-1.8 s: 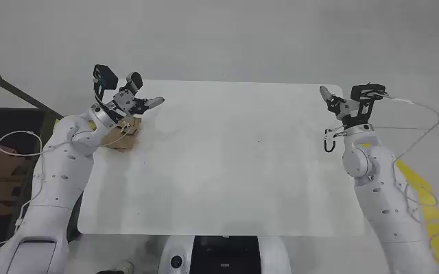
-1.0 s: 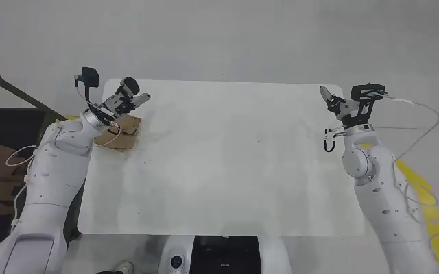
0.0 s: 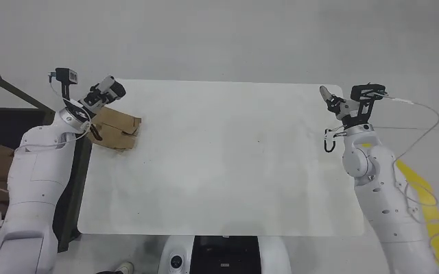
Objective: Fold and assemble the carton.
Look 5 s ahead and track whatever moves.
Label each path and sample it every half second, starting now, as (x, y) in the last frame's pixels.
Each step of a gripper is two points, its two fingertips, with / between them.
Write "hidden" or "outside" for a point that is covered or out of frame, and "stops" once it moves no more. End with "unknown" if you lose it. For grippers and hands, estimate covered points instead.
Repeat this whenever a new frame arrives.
brown cardboard carton: (114, 127) (114, 127) (114, 127) (114, 127) (114, 127) (111, 121) (107, 113) (126, 98) (158, 96) (195, 107) (205, 112)
robot's left gripper: (121, 85)/(111, 78) (86, 93)/(64, 75) (64, 112)/(42, 90) (80, 127)/(69, 103) (88, 124)/(82, 105) (87, 113)/(87, 112) (78, 95)/(77, 95) (99, 71)/(99, 71) (138, 62)/(138, 62) (195, 74)/(195, 74) (207, 79)/(207, 79)

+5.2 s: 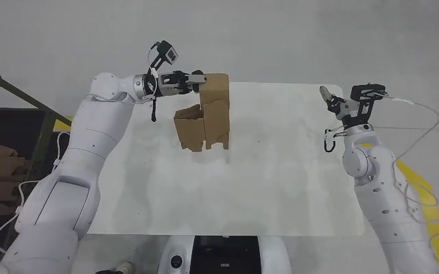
brown cardboard carton: (206, 114) (208, 116) (211, 116) (220, 112) (223, 108) (222, 108) (227, 104) (238, 97) (250, 89) (253, 88) (253, 87)
robot's left gripper: (207, 79)/(207, 79) (208, 82)/(208, 82) (214, 84)/(214, 83) (221, 75)/(221, 75) (225, 72)/(225, 72) (224, 72)/(224, 72) (223, 73)/(223, 73) (220, 76)/(210, 57) (212, 88)/(204, 71) (228, 101)/(227, 87) (236, 94)/(236, 92)
robot's right gripper: (319, 88)/(363, 84) (303, 104)/(337, 95) (270, 145)/(283, 127) (261, 141)/(262, 133) (247, 144)/(244, 135) (243, 134)/(241, 130) (242, 131)/(241, 131) (248, 128)/(248, 128) (265, 109)/(265, 109) stops

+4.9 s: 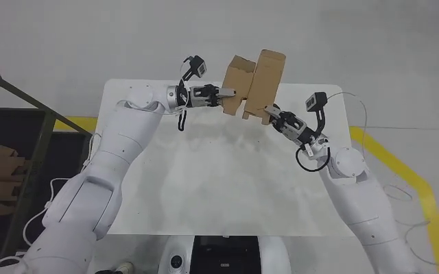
brown cardboard carton: (254, 86) (246, 94) (244, 116) (243, 125) (242, 121) (250, 102) (254, 92) (251, 94) (246, 98) (237, 109) (229, 118)
robot's left gripper: (236, 96)/(236, 92) (228, 91)/(228, 91) (222, 116)/(222, 116) (220, 124)/(220, 124) (218, 118)/(218, 115) (214, 95)/(202, 76) (224, 87)/(214, 66) (229, 84)/(225, 69) (226, 72)/(226, 72) (214, 87)/(214, 87) (220, 96)/(220, 96)
robot's right gripper: (265, 107)/(265, 107) (279, 97)/(272, 106) (282, 103)/(271, 116) (269, 114)/(264, 122) (265, 116)/(265, 116) (285, 94)/(285, 95) (274, 101)/(274, 101) (273, 100)/(273, 101) (281, 94)/(272, 103) (286, 110)/(269, 118) (270, 126)/(257, 131)

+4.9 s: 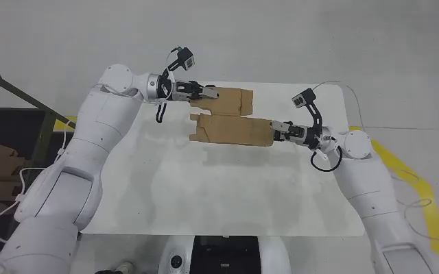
brown cardboard carton: (229, 118) (230, 118) (231, 119) (234, 115) (237, 113) (237, 114) (235, 116) (233, 115) (233, 114) (234, 112) (237, 109)
robot's left gripper: (219, 95)/(219, 95) (220, 97)/(220, 96) (221, 97)/(221, 97) (221, 96)/(221, 93) (210, 98)/(204, 80) (208, 97)/(198, 81) (210, 94)/(203, 80) (212, 96)/(205, 81) (215, 96)/(213, 85) (216, 92)/(216, 88) (217, 90)/(218, 88)
robot's right gripper: (273, 124)/(259, 130) (258, 127)/(253, 131) (252, 130)/(251, 131) (252, 129)/(252, 129) (255, 124)/(255, 124) (256, 124)/(256, 124) (254, 128)/(253, 128) (252, 127)/(251, 127) (252, 123)/(252, 123) stops

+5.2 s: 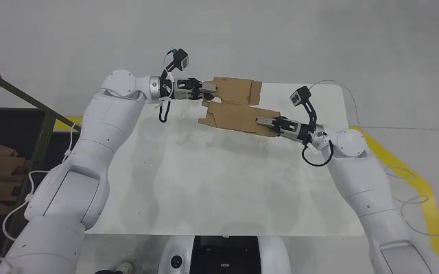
brown cardboard carton: (238, 108) (237, 108) (236, 105) (231, 108) (229, 110) (232, 113) (237, 119) (242, 121) (246, 121) (246, 124) (244, 128)
robot's left gripper: (217, 90)/(218, 88) (219, 87)/(219, 87) (218, 86)/(218, 86) (219, 91)/(219, 91) (217, 91)/(217, 91) (221, 96)/(221, 95) (226, 102)/(226, 101) (227, 102)/(227, 102) (223, 104)/(220, 90) (222, 104)/(212, 85) (230, 108)/(220, 90)
robot's right gripper: (256, 119)/(256, 120) (255, 120)/(255, 120) (266, 109)/(262, 116) (279, 94)/(274, 101) (274, 100)/(268, 107) (258, 105)/(253, 113) (252, 105)/(246, 113) (248, 107)/(246, 109) (250, 108)/(249, 108) (248, 112)/(248, 112) (242, 117)/(242, 117)

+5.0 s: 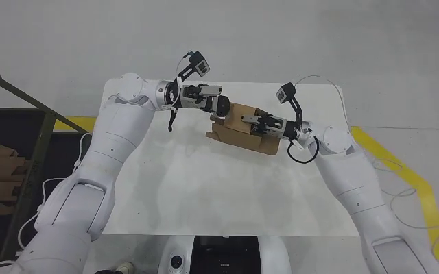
brown cardboard carton: (244, 128) (247, 125) (246, 125) (240, 137) (246, 125) (253, 114) (256, 108) (253, 107) (257, 105) (255, 107) (250, 110)
robot's left gripper: (230, 108)/(220, 90) (234, 109)/(225, 89) (224, 108)/(213, 87) (226, 108)/(217, 87) (226, 108)/(218, 88) (230, 115)/(221, 95) (234, 121)/(226, 100) (234, 118)/(225, 97) (225, 112)/(212, 89) (211, 104)/(195, 80) (224, 108)/(208, 83)
robot's right gripper: (242, 117)/(242, 117) (245, 116)/(245, 116) (247, 115)/(247, 115) (240, 128)/(240, 128) (247, 115)/(247, 115) (254, 102)/(254, 102) (257, 98)/(257, 98) (253, 103)/(253, 103) (259, 96)/(259, 97) (259, 98)/(259, 98) (254, 104)/(254, 104)

